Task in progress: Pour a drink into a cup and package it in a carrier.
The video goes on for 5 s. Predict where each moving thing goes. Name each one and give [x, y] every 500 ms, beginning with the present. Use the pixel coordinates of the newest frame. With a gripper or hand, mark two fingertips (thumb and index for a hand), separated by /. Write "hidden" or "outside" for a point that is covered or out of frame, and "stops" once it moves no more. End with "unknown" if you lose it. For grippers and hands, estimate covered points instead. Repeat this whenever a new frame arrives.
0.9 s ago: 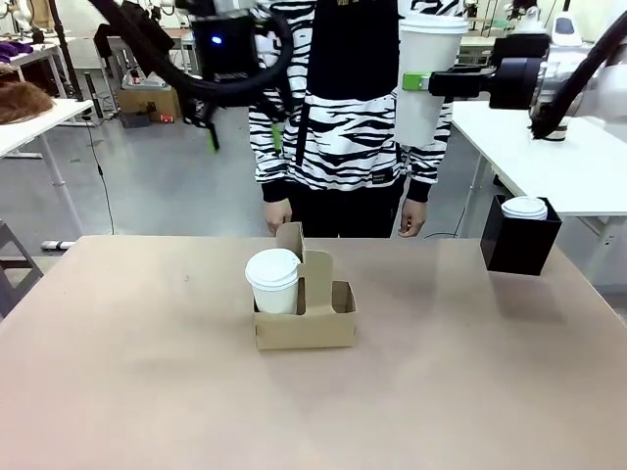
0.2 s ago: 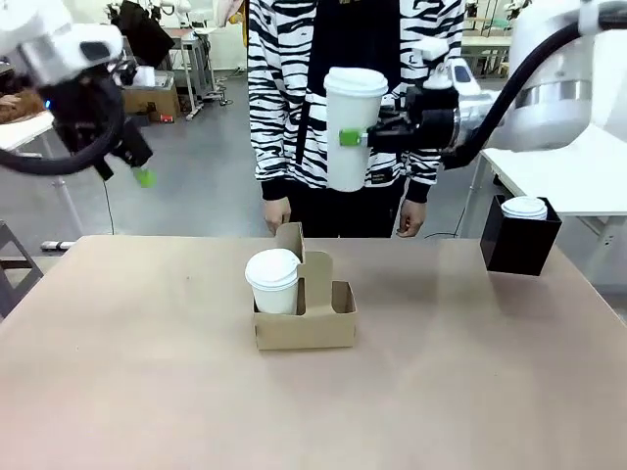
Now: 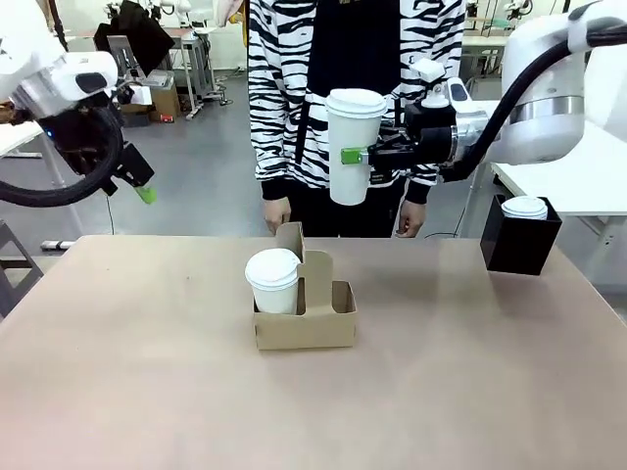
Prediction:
white lidded paper cup: [353, 146] [350, 174] [347, 202] [340, 219] [334, 243] [333, 266] [333, 278] [332, 287] stops
robot's left gripper: [152, 199]/[116, 190] [151, 198]/[116, 189] [133, 210]/[103, 192] stops
robot's right gripper: [336, 141]/[342, 156] [335, 145]/[343, 159] [326, 197]/[344, 212] [315, 217]/[339, 234] [309, 237]/[333, 254] [311, 264]/[336, 279] [311, 275]/[336, 294] [314, 277]/[344, 301] [327, 262]/[352, 288] [378, 230]/[397, 255] [484, 215]/[478, 234]

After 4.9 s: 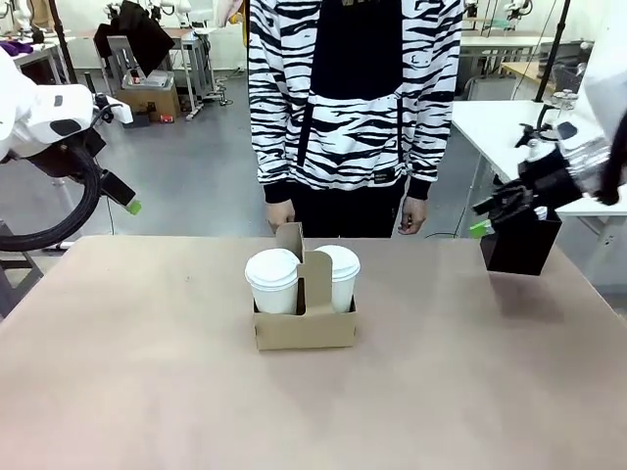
white lidded paper cup: [331, 289] [331, 289] [331, 289] [331, 289] [340, 256] [387, 183] hidden hidden hidden hidden hidden
white lidded paper cup: [274, 292] [274, 292] [274, 292] [274, 292] [287, 253] [352, 182] [461, 142] [516, 130] [557, 121] [563, 121] [568, 120]
brown cardboard cup carrier: [305, 296] [305, 296] [305, 296] [305, 296] [313, 264] [367, 190] [456, 147] [516, 132] [568, 120] [572, 121] [575, 121]
hand on the left: [291, 223]/[282, 236] [291, 224]/[281, 236] [298, 216]/[291, 225] [308, 229]/[293, 243] [325, 205]/[311, 214] [384, 135]/[375, 142] [478, 98]/[471, 106] [539, 89]/[533, 96] [591, 83]/[586, 89] [535, 117]/[530, 123] [479, 150]/[474, 157]
hand on the right: [404, 227]/[401, 233] [403, 226]/[399, 231] [401, 225]/[397, 231] [394, 208]/[391, 213] [380, 186]/[378, 192] outside outside outside outside outside outside
robot's right gripper: [466, 214]/[464, 233] [512, 233]/[495, 251] stops

